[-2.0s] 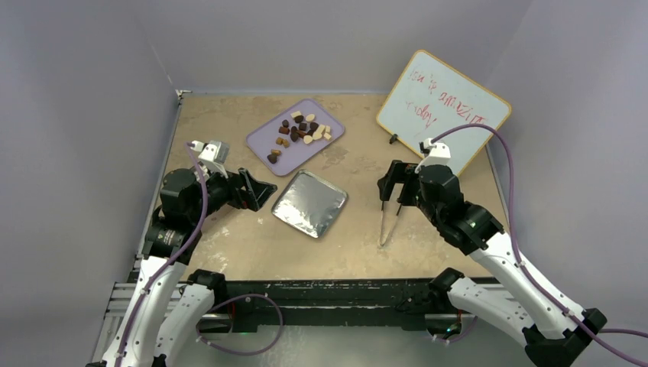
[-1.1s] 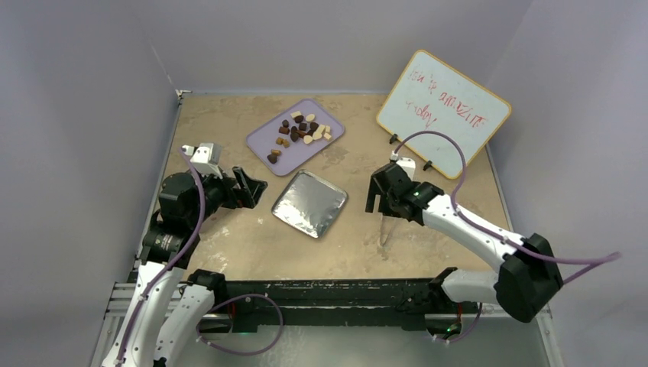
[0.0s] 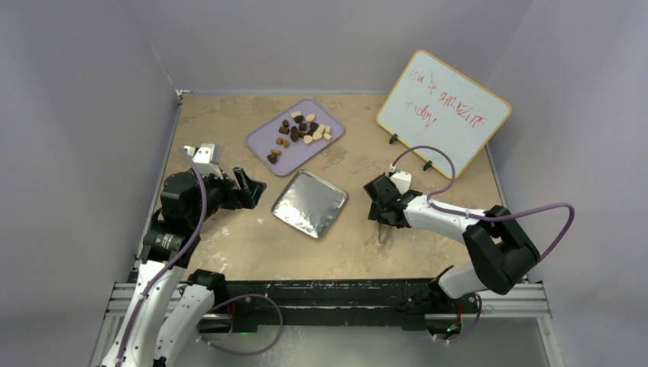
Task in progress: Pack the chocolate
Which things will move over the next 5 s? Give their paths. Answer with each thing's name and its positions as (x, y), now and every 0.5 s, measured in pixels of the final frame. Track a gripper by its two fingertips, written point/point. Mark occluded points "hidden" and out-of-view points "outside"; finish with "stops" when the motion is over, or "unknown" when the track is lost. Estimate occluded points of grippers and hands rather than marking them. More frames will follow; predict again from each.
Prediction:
black-tipped metal tongs: (388, 214) (386, 209) (384, 204) (355, 203) (326, 204) (316, 201) (316, 200) (316, 193) (310, 174) (315, 162) (320, 154)
robot's left gripper: (237, 181)/(264, 184) (236, 181)/(264, 184) (235, 180)/(262, 183) (252, 176)/(276, 177) (265, 172)/(285, 172) (281, 171)/(294, 169) (267, 178)/(285, 174) (263, 183)/(282, 179) (252, 182)/(276, 182) (229, 176)/(258, 176) (223, 176)/(253, 175)
robot's right gripper: (377, 215)/(393, 219) (378, 211)/(393, 215) (380, 210)/(389, 211) (351, 212)/(358, 210) (323, 215)/(330, 210) (314, 211)/(320, 206) (313, 208)/(319, 203) (317, 202)/(324, 196) (310, 181)/(319, 176) (319, 167)/(328, 161) (322, 160)/(332, 155)

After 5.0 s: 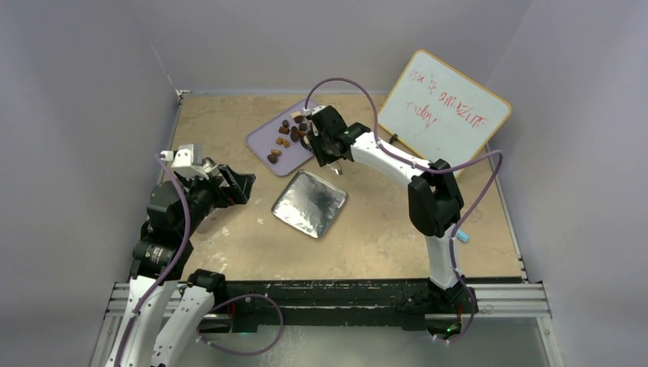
black-tipped metal tongs: (320, 153) (319, 153) (319, 153) (319, 151) (313, 153) (273, 180) (248, 207) (232, 218) (230, 218) (232, 213) (263, 184)
robot's left gripper: (223, 176)/(253, 175) (221, 176)/(251, 174) (220, 176)/(250, 174) (218, 175)/(248, 174) (211, 176)/(241, 173) (192, 179)/(224, 175) (178, 177)/(211, 174) stops
robot's right gripper: (321, 160)/(331, 155) (320, 160)/(328, 156) (318, 160)/(328, 154) (321, 157)/(326, 155) (317, 156)/(321, 154) (271, 190)/(275, 187) (238, 225)/(242, 220) (229, 223)/(233, 219) (228, 226)/(234, 219) (226, 225)/(233, 218) (235, 203)/(241, 196)

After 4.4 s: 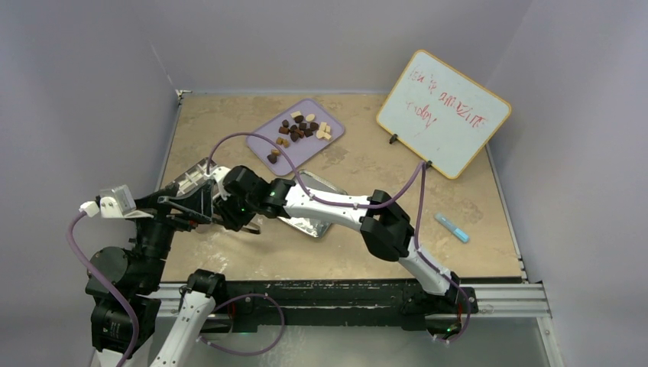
black-tipped metal tongs: (228, 217) (259, 188) (290, 159) (291, 170) (290, 171) (289, 170) (287, 171) (274, 173) (262, 179) (252, 194) (243, 209)
dark chocolate piece: (272, 158) (272, 158) (272, 158) (272, 158) (272, 158) (272, 158) (270, 155) (253, 156) (242, 156) hidden hidden
robot's left gripper: (177, 181)/(209, 179) (178, 181)/(210, 179) (203, 184)/(234, 180) (204, 182)/(235, 179) (204, 182)/(235, 179) (203, 182)/(235, 179) (203, 182)/(235, 179) (201, 183)/(233, 180) (179, 179)/(213, 177) (167, 180)/(202, 178) (169, 180)/(204, 178)
robot's right gripper: (227, 225)/(233, 218) (230, 212)/(236, 204) (289, 165)/(297, 160) (292, 180)/(300, 174) (290, 175)/(297, 170) (289, 174)/(296, 169) (290, 175)/(296, 171) (288, 170)/(293, 166) (257, 196)/(261, 192) (245, 221)/(248, 216) (238, 220)/(242, 214)

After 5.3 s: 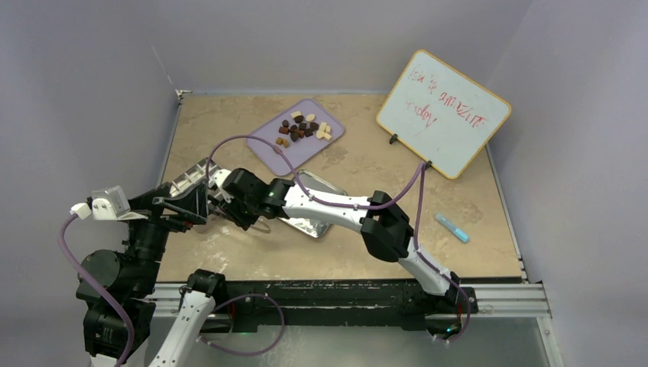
black-tipped metal tongs: (238, 216) (239, 216) (256, 187) (286, 168) (292, 165) (291, 165) (290, 164) (290, 165) (285, 162) (255, 192) (254, 203)
caramel-brown chocolate piece: (277, 150) (277, 150) hidden (277, 150) (277, 150) (277, 150) (274, 148) (274, 147) (266, 143) (230, 174) hidden
robot's left gripper: (169, 180)/(204, 178) (172, 181)/(206, 178) (181, 180)/(215, 177) (211, 183)/(242, 181) (209, 182)/(240, 180) (208, 183)/(240, 180) (208, 183)/(239, 180) (207, 183)/(239, 180) (205, 183)/(237, 180) (201, 184)/(232, 181) (199, 184)/(231, 181)
robot's right gripper: (237, 223)/(243, 215) (237, 223)/(243, 215) (252, 196)/(258, 189) (294, 169)/(300, 164) (292, 169)/(299, 164) (295, 173)/(302, 168) (292, 169)/(299, 164) (293, 170)/(298, 167) (287, 167)/(292, 164) (258, 201)/(262, 196) (256, 214)/(259, 210)

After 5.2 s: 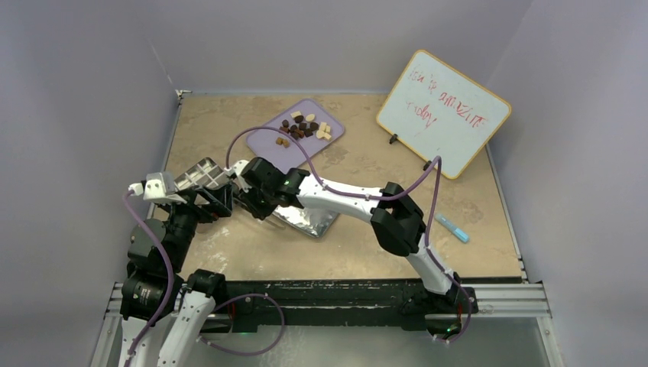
black-tipped metal tongs: (253, 208) (258, 196) (263, 183) (299, 151) (331, 148) (334, 149) stops
robot's left gripper: (198, 184)/(231, 181) (198, 184)/(230, 181) (199, 184)/(231, 181) (221, 183)/(251, 181) stops
robot's right gripper: (255, 214)/(258, 210) (250, 213)/(256, 207) (254, 207)/(259, 202) (302, 153)/(308, 149) (331, 156)/(338, 152) (335, 155)/(343, 151) (340, 158)/(348, 154) stops

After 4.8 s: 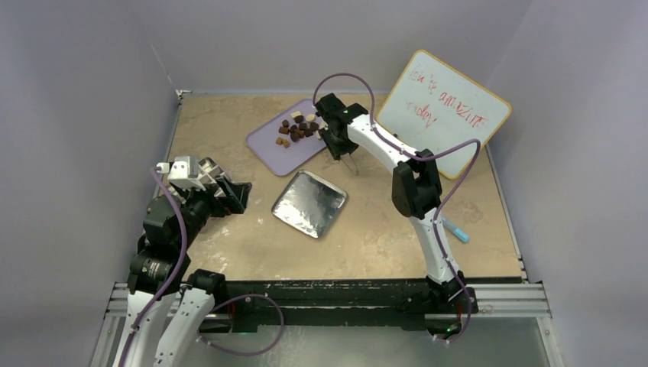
black-tipped metal tongs: (337, 149) (337, 151) (336, 152) (334, 151) (320, 157) (283, 187) (260, 207) (260, 207) (260, 204) (270, 199) (279, 197)
robot's left gripper: (219, 183)/(249, 183) (219, 183)/(249, 183) (219, 184)/(249, 184) (217, 184)/(248, 183) (213, 184)/(244, 182) (188, 174)/(222, 173) (181, 177)/(215, 175) (183, 178)/(217, 176) (190, 180)/(223, 177) (208, 182)/(236, 176) (233, 181)/(258, 173)
robot's right gripper: (340, 157)/(349, 152) (341, 158)/(350, 153) (341, 160)/(348, 156) (340, 156)/(345, 153) (322, 163)/(327, 160) (278, 194)/(282, 190) (263, 212)/(267, 208) (263, 214)/(268, 209) (264, 213)/(270, 206) (271, 203)/(276, 198) (280, 206)/(285, 200)

